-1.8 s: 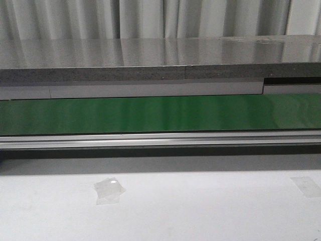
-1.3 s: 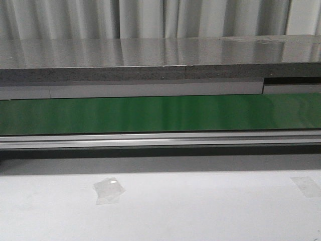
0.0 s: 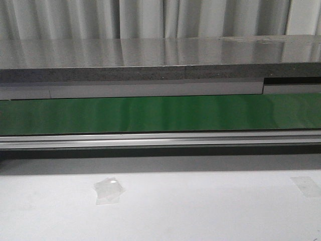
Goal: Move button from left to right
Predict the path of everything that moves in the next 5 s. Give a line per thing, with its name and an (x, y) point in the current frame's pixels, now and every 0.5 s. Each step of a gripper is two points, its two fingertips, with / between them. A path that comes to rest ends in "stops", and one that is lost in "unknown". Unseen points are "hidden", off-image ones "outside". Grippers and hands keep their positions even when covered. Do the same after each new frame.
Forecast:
black push button with yellow cap: hidden hidden hidden (1, 102) (9, 104) (24, 105) (42, 104) (62, 104) (83, 104) (103, 103) (123, 103)
robot's left gripper: outside outside outside outside/(8, 97) outside outside outside stops

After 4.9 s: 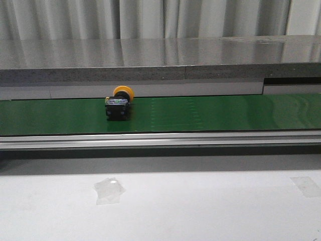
black push button with yellow cap: (119, 103) (138, 103) (160, 102) (182, 102) (204, 102) (226, 101) (249, 101) (263, 99) hidden hidden hidden
robot's right gripper: outside outside outside outside (313, 61)/outside (261, 80)/(299, 80) (233, 96)/(267, 95) (247, 117)/(266, 114) (287, 87)/(308, 85) outside outside

